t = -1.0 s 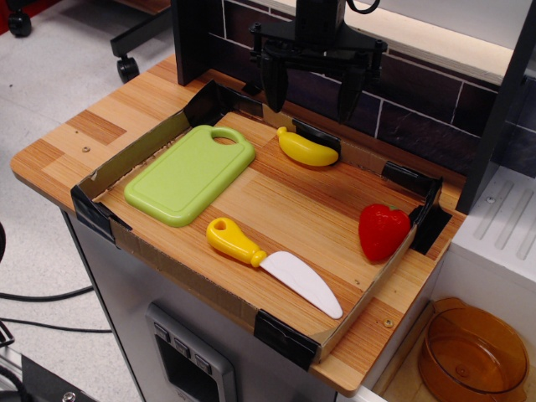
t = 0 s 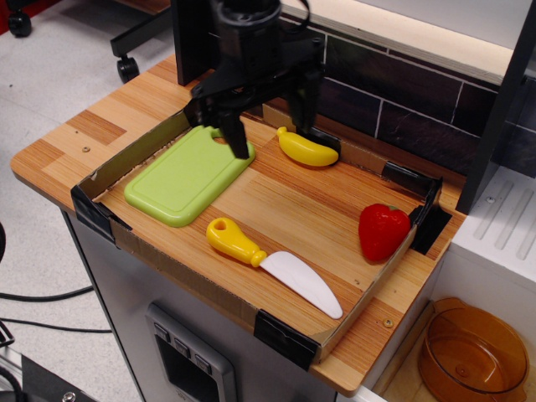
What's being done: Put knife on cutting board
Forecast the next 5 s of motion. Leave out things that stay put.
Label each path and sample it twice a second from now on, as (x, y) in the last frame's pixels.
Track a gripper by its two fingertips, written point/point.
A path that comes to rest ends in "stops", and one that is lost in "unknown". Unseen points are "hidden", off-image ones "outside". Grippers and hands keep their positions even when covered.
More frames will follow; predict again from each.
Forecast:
toy knife with yellow handle: (275, 266) (275, 266) (275, 266) (275, 266) (275, 266) (279, 257) (290, 224) (224, 140) (190, 124) (194, 144) (196, 163)
black robot gripper: (242, 157)/(304, 131) (231, 206)/(284, 166) (198, 252)/(243, 206) (202, 262)/(247, 217) (209, 273)/(255, 232) (223, 253)/(253, 228) (229, 221)/(260, 198) (167, 148)/(195, 124) (137, 137)/(159, 115) (141, 165)/(156, 142) (142, 183)/(155, 159)

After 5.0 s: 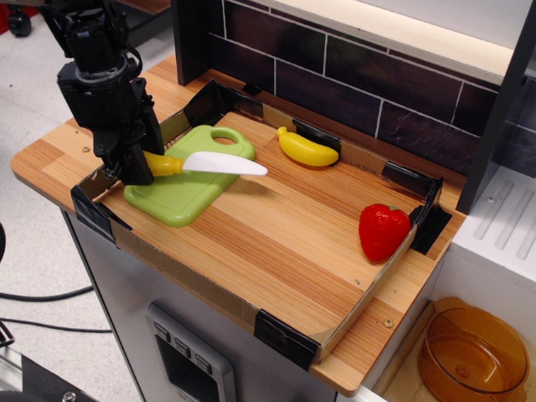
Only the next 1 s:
toy knife with yellow handle: (196, 163) (197, 174) (196, 175)
black robot gripper: (142, 183)/(155, 159) (142, 171)/(161, 133) (161, 135)/(184, 94)

